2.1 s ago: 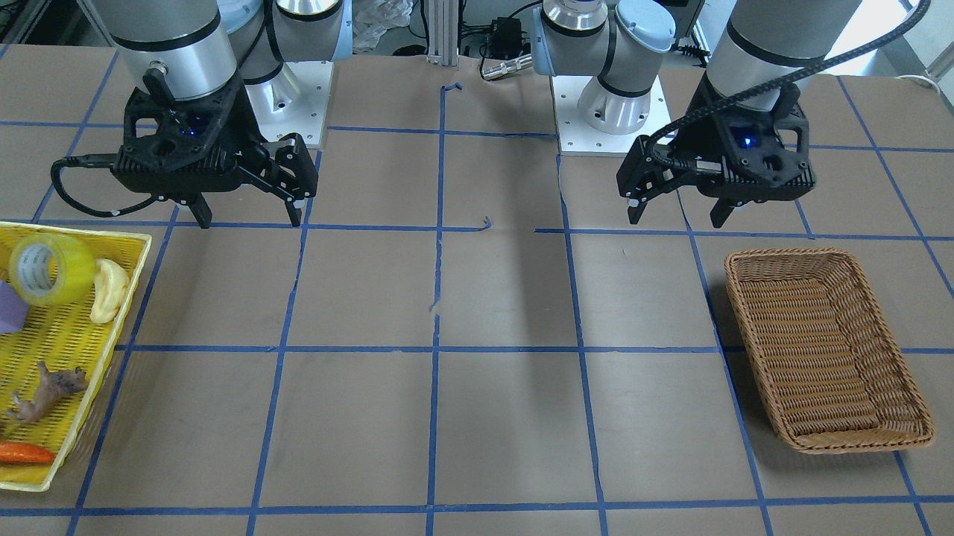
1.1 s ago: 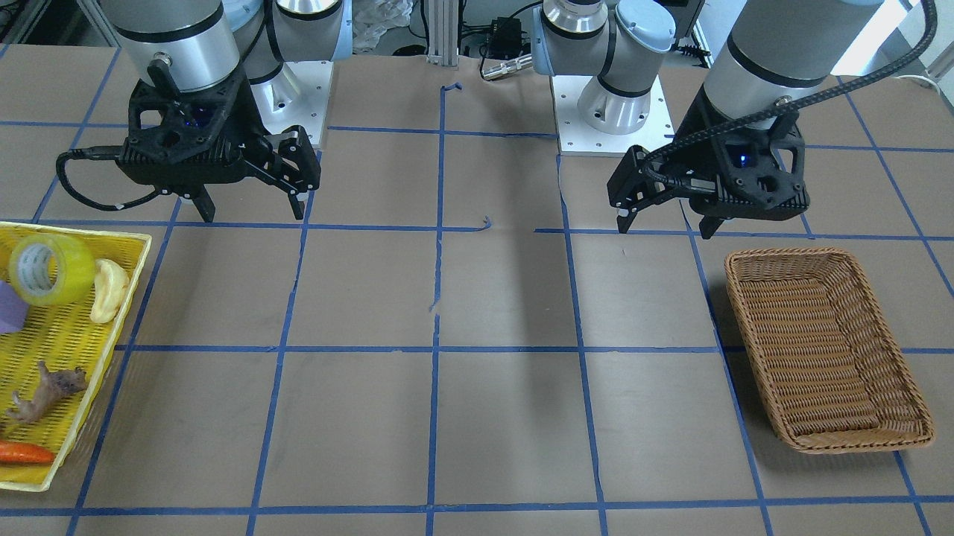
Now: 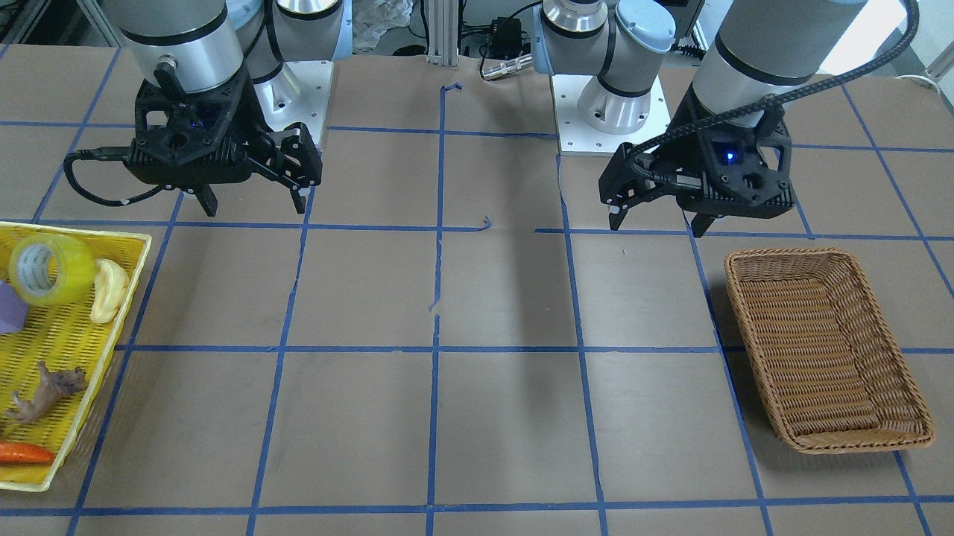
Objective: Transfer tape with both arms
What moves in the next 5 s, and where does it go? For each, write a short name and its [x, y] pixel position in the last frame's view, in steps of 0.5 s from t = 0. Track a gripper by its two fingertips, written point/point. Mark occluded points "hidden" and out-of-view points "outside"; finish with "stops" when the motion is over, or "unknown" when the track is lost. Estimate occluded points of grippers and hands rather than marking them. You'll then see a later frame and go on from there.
yellow tape roll: [52, 270] [52, 270] [52, 270] [52, 270] [52, 270] [49, 270] [40, 271] [37, 277] [97, 333] [279, 312] [391, 279]
robot's right gripper: [305, 204]/[226, 206] [266, 215]/[188, 212] [141, 243]/[68, 237] [69, 237]/[2, 249] [92, 236]/[43, 257] [94, 246]/[58, 260] [80, 250]/[69, 254] [75, 264]/[61, 269] [199, 316]/[183, 320] [361, 305]/[347, 305] [458, 257]/[446, 255]

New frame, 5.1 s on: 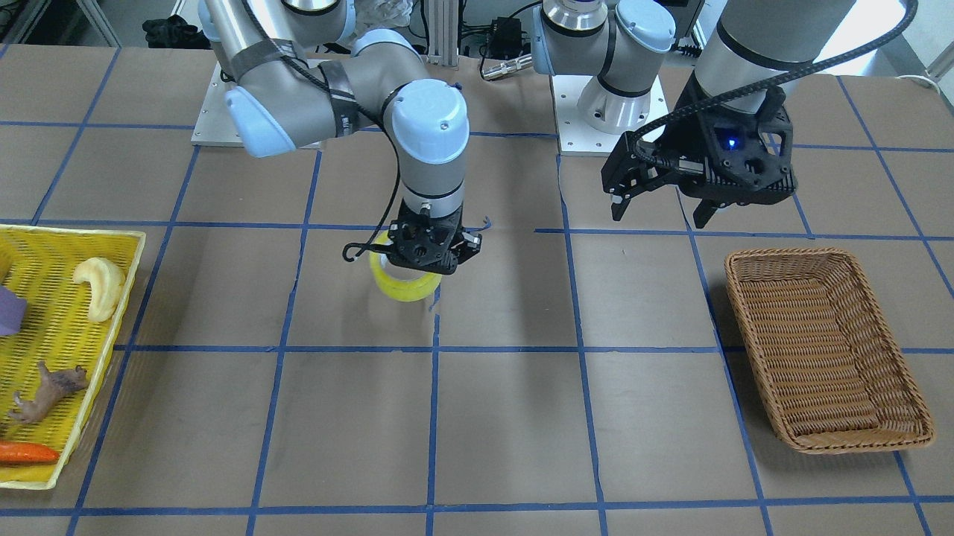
yellow tape roll: [405, 270] [420, 260] [434, 251] [434, 249] [434, 247] [434, 247] [434, 247] [432, 248] [425, 251] [429, 255] [445, 260]
robot's left gripper: [693, 222]/[619, 215] [695, 222]/[620, 215] [695, 221]/[620, 215] [686, 218]/[613, 211] [661, 213]/[592, 205] [579, 236]/[517, 228] [522, 240]/[469, 237] [496, 232]/[447, 232] [477, 251]/[435, 251] [455, 252]/[443, 252] [467, 256]/[455, 255]
robot's right gripper: [468, 251]/[456, 249] [469, 247]/[457, 244] [486, 254]/[444, 244] [466, 254]/[407, 243] [375, 215]/[302, 215] [350, 175]/[271, 176] stops

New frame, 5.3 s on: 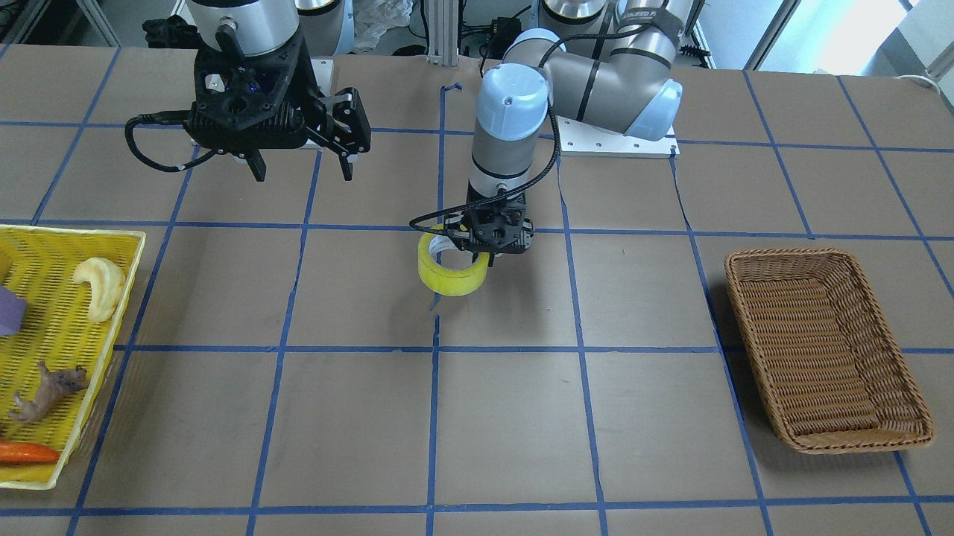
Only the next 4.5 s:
yellow tape roll: [453, 262] [619, 265] [774, 270] [785, 300] [795, 330] [802, 351] stops
robot's left gripper: [491, 260]/[479, 259] [627, 274]/[613, 272] [812, 282]/[798, 278] [877, 321]/[863, 316] [858, 350]/[845, 345] [878, 351]/[831, 334] [855, 321]/[786, 306] [758, 242]/[681, 232] [711, 219]/[633, 208] [675, 206]/[602, 194]
robot's right gripper: [351, 171]/[273, 172] [349, 172]/[271, 172] [348, 172]/[270, 172] [347, 172]/[270, 172] [347, 172]/[269, 172] [347, 175]/[269, 175] [347, 176]/[269, 176] [333, 178]/[254, 177] [321, 178]/[241, 177] [323, 176]/[243, 175]

